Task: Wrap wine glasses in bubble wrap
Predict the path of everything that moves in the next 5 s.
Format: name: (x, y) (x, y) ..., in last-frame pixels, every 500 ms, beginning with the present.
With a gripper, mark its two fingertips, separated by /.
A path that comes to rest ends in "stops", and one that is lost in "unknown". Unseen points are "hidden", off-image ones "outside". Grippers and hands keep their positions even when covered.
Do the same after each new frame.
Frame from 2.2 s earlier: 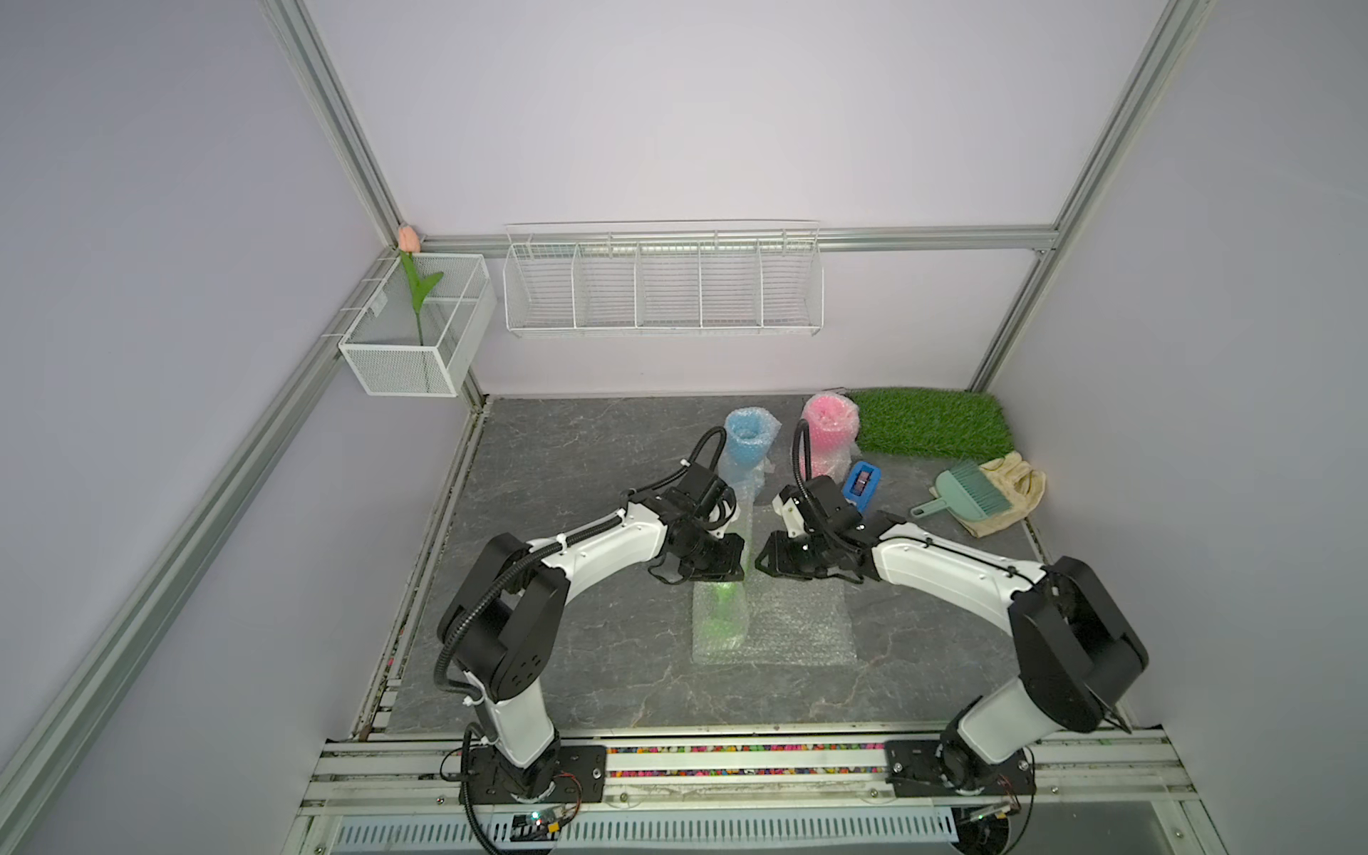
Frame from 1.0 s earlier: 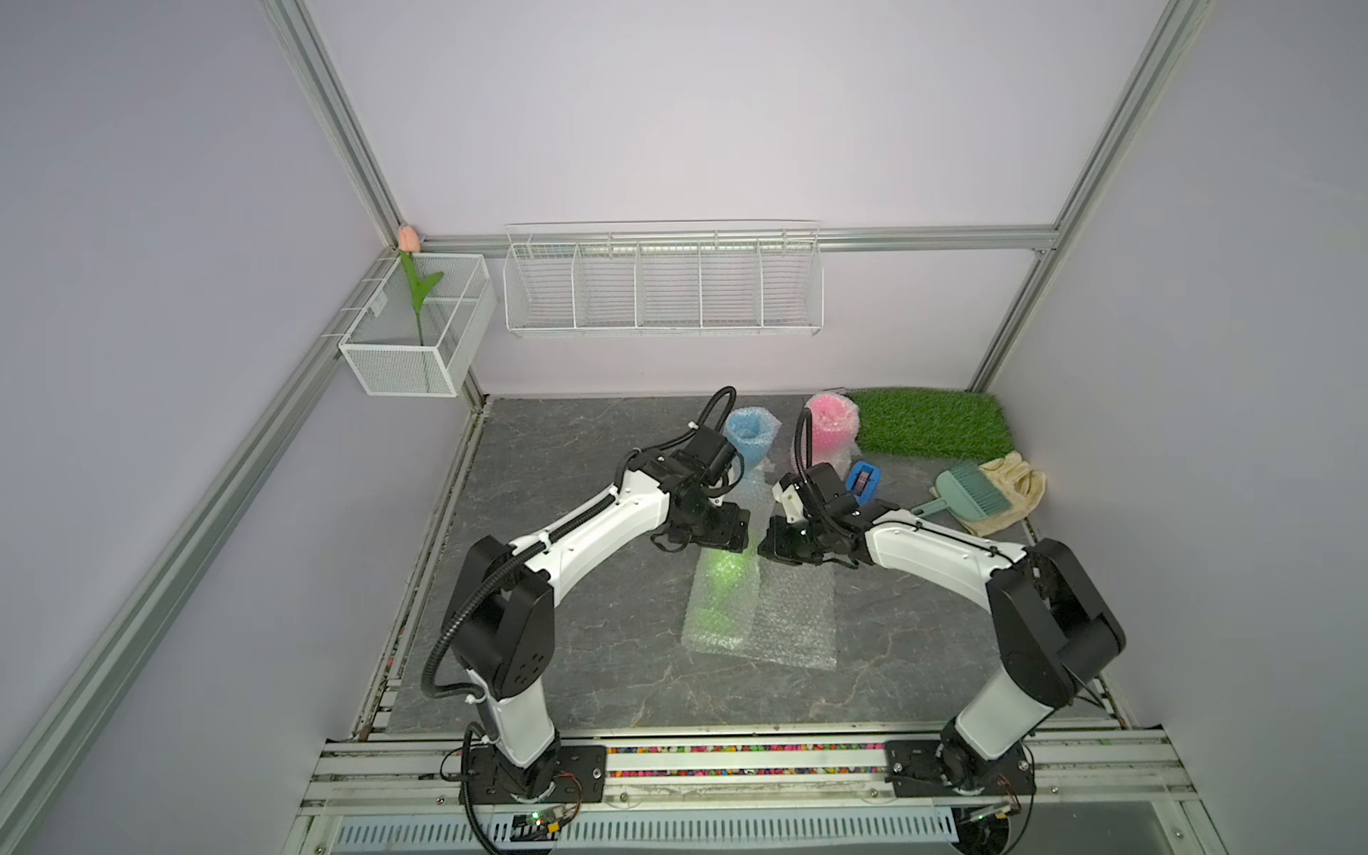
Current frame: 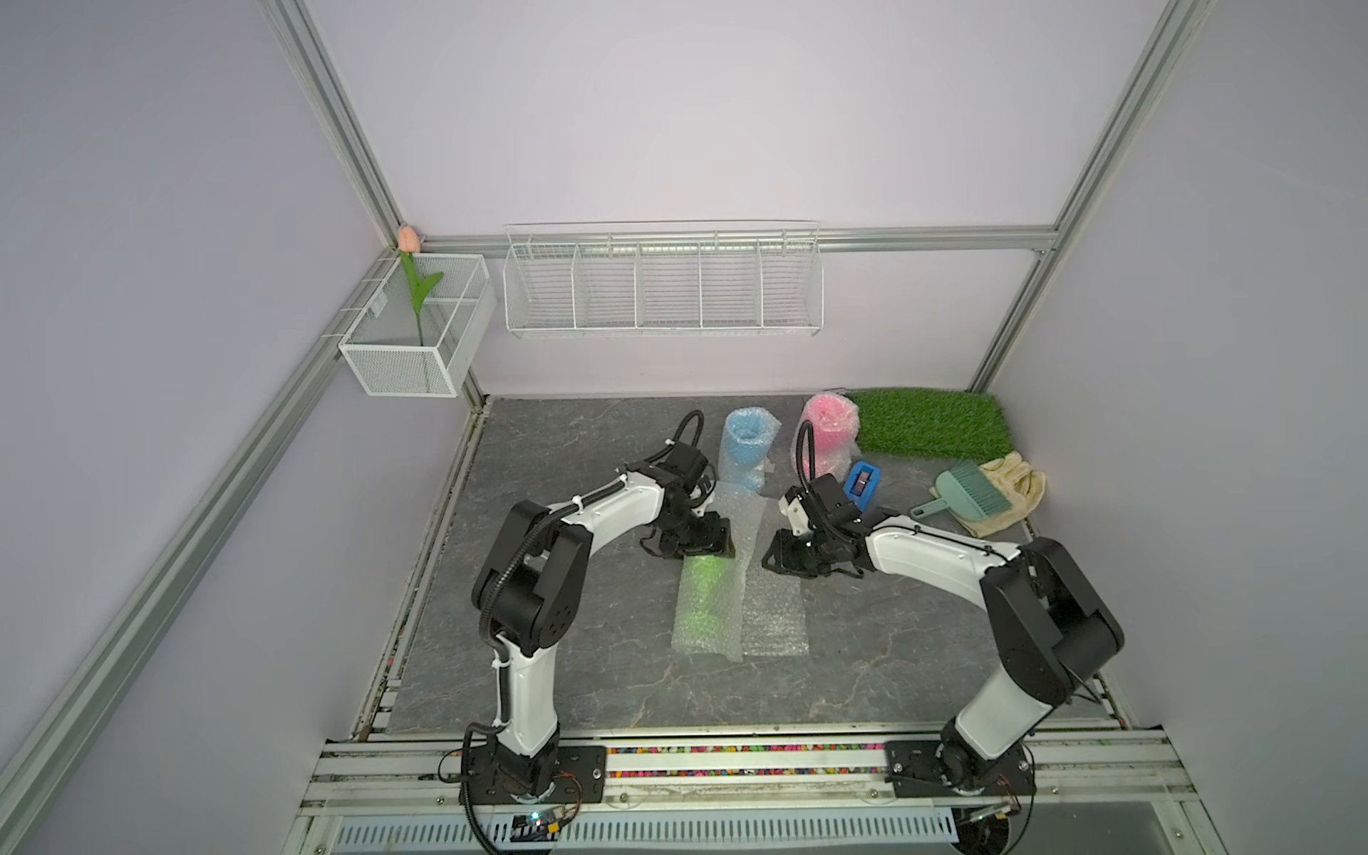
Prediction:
robot's left gripper: (698, 558)/(733, 555) (694, 560)/(722, 548) (694, 560)/(723, 548) (692, 558)/(727, 554) (692, 565)/(727, 562) (691, 566)/(725, 564) (681, 568)/(716, 567) (681, 567)/(717, 566) (681, 566)/(718, 566) (671, 554)/(723, 554) (668, 556)/(720, 555)
robot's right gripper: (763, 563)/(776, 566) (716, 593)/(720, 593) (714, 604)/(716, 604) (744, 598)/(749, 599) (727, 538)/(731, 539) (713, 531)/(717, 533) (730, 528)/(737, 530) (717, 587)/(730, 591) (713, 601)/(721, 604) (721, 601)/(725, 603) (732, 602)/(736, 604)

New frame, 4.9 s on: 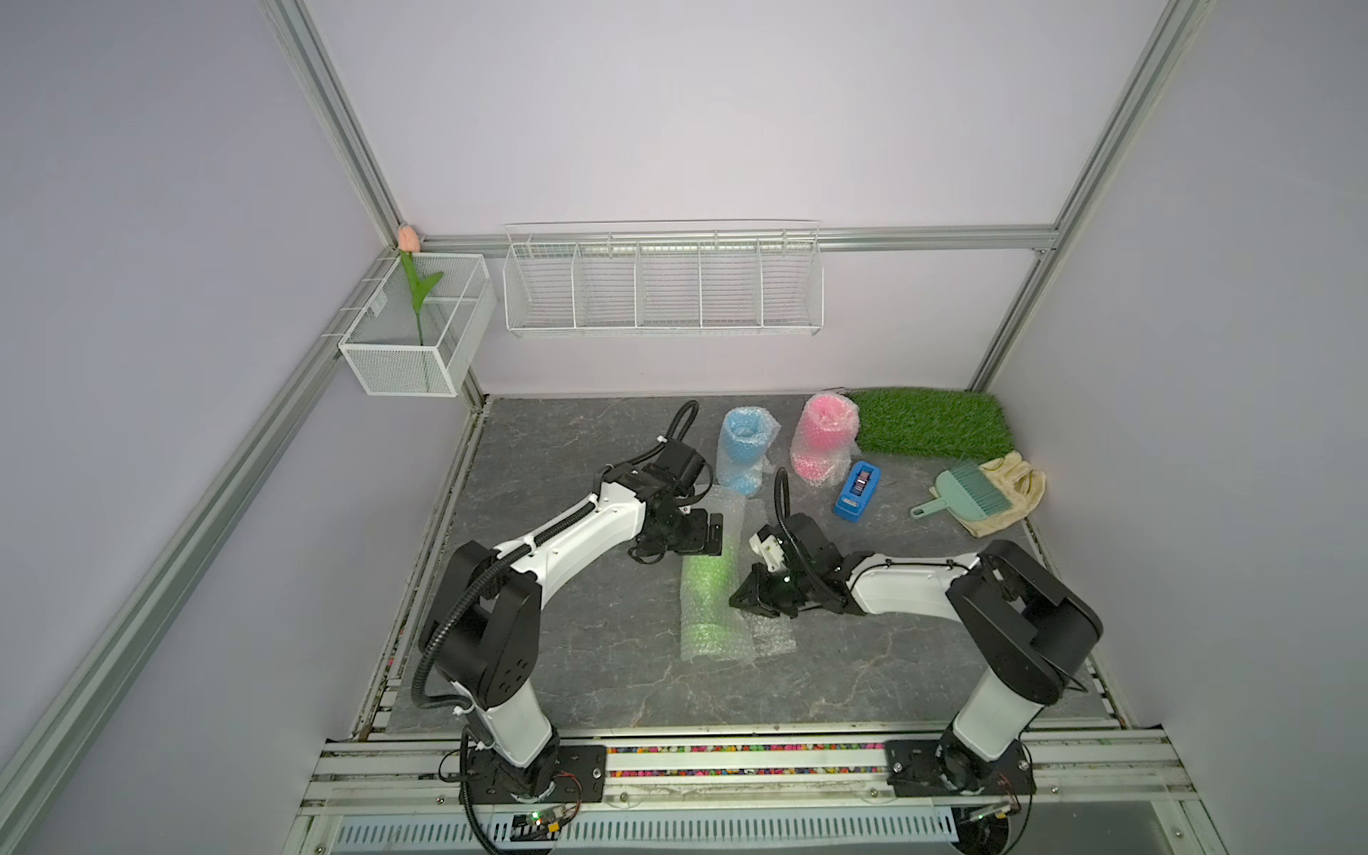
green wine glass: (708, 588) (715, 591) (718, 592) (718, 592) (718, 592) (720, 590) (723, 587) (731, 585) (746, 597) (752, 621) (752, 630)
clear bubble wrap sheet: (735, 584) (735, 583) (731, 581) (730, 581) (729, 581) (729, 581) (730, 580) (734, 577) (743, 588) (749, 616) (749, 629)
robot's left gripper: (667, 549)/(720, 548) (687, 560)/(734, 558) (696, 562)/(736, 558) (697, 563)/(736, 559) (698, 563)/(736, 559) (699, 563)/(737, 559) (697, 563)/(738, 558) (664, 512)/(711, 508) (640, 502)/(671, 517) (694, 557)/(717, 605) (706, 609)/(712, 647)
robot's right gripper: (730, 602)/(733, 604) (744, 595)/(757, 599) (754, 602)/(793, 611) (723, 598)/(749, 613) (727, 583)/(752, 601) (712, 594)/(733, 612) (732, 601)/(736, 602) (754, 596)/(756, 595) (791, 609)/(792, 607) (802, 617)/(802, 615) (802, 626)/(802, 624)

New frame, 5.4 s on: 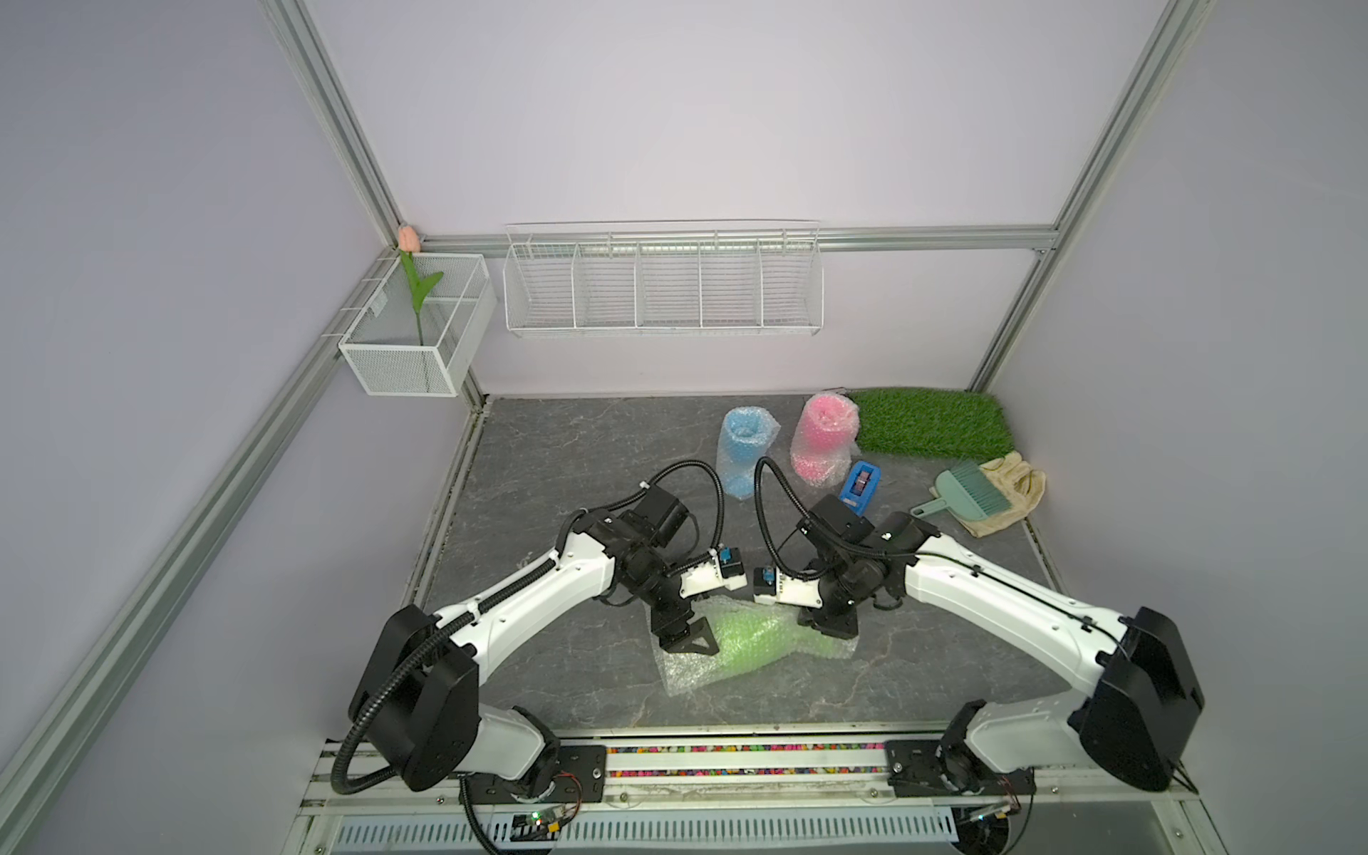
robot's left gripper: (710, 608)/(715, 651) (713, 611)/(718, 638) (713, 623)/(713, 625) (705, 615)/(705, 616) (703, 621)/(703, 622) stops
robot's right gripper: (803, 623)/(803, 621) (801, 623)/(801, 621) (800, 625)/(800, 621) (804, 569)/(818, 540) (861, 488)/(881, 493) (859, 492)/(866, 502) (851, 489)/(854, 496) (853, 491)/(853, 492) (853, 479)/(854, 481) (831, 528)/(831, 530) (810, 582)/(814, 592)

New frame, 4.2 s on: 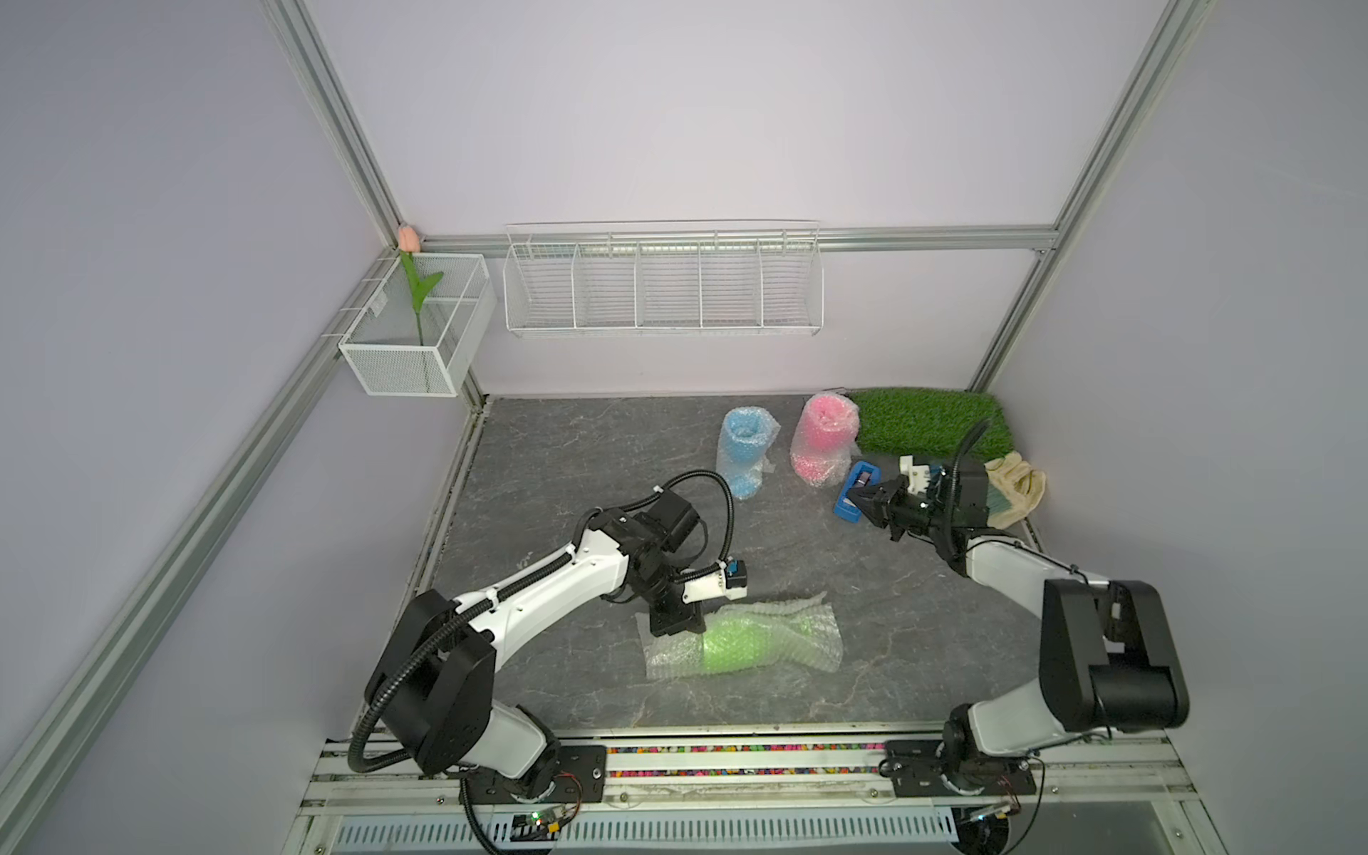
robot's right gripper: (846, 492)/(847, 493) (822, 550)/(823, 552) (810, 584)/(816, 598) (841, 545)/(851, 561) (839, 511)/(851, 530) (839, 504)/(845, 516) (841, 503)/(843, 509) (844, 511)/(844, 513) (850, 524)/(850, 526) (839, 495)/(840, 495) (820, 521)/(821, 520)

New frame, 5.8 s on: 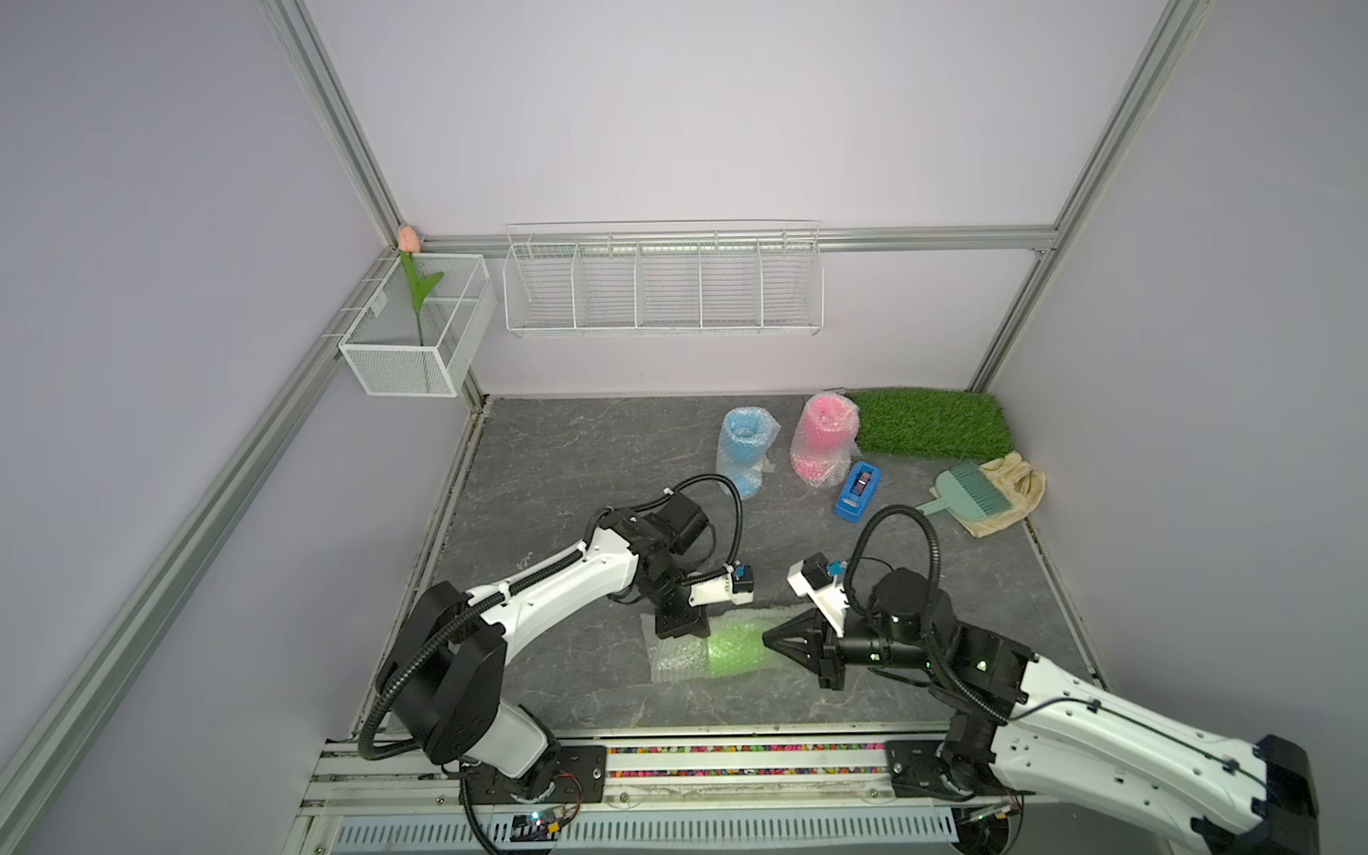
green wine glass: (742, 646) (742, 648) (740, 650) (738, 653) (737, 654) (737, 653) (735, 652) (733, 650) (730, 648) (728, 637) (731, 611)
clear bubble wrap sheet: (744, 641) (744, 646) (742, 648) (740, 651) (738, 652) (737, 651) (735, 651) (733, 650) (729, 648) (726, 636) (729, 607)
robot's left gripper: (706, 633)/(706, 634) (706, 633)/(707, 634) (704, 633)/(704, 635) (700, 637)/(700, 639) (699, 637)/(699, 638) (698, 637)/(698, 639) (691, 640)/(691, 641) (694, 636)/(694, 637) (696, 630)/(697, 631) (693, 610)/(695, 630) (642, 561)/(666, 636)
robot's right gripper: (763, 640)/(763, 638) (755, 587)/(756, 586) (746, 586)/(747, 584) (767, 608)/(768, 606) (792, 610)/(817, 596) (778, 623)/(796, 586) (764, 654)/(766, 614) (778, 655)/(780, 616) (775, 662)/(775, 635) (771, 635)/(771, 632) (788, 603)/(789, 600)

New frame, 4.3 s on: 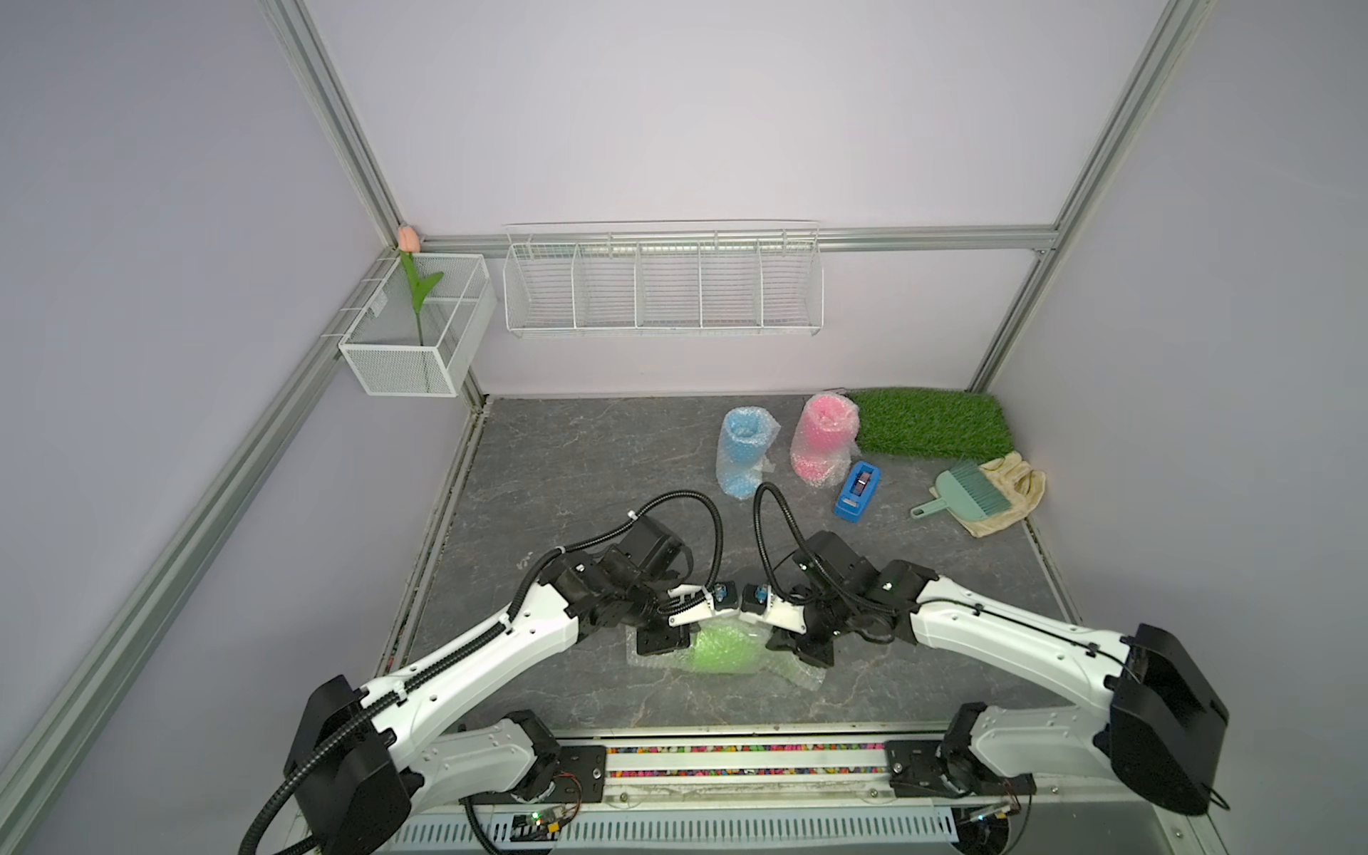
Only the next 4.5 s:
green wine glass: (727, 648) (730, 622) (735, 607) (736, 606) (730, 610) (714, 614) (692, 617) stops
clear bubble wrap sheet: (725, 648) (728, 619) (733, 603) (735, 602) (731, 607) (716, 611) (694, 612) stops
robot's left gripper: (696, 627)/(696, 629) (671, 573)/(683, 630) (631, 559)/(664, 634) (653, 584)/(677, 663) (668, 598)/(678, 624) (668, 596)/(669, 598) (680, 583)/(680, 585) (697, 594)/(697, 596) (709, 608)/(710, 610) (692, 557)/(709, 583)
robot's right gripper: (769, 647)/(770, 643) (780, 619)/(780, 617) (796, 591)/(797, 589) (798, 589)/(798, 586) (794, 595)/(795, 592) (753, 615)/(753, 612) (706, 618)/(706, 616) stops

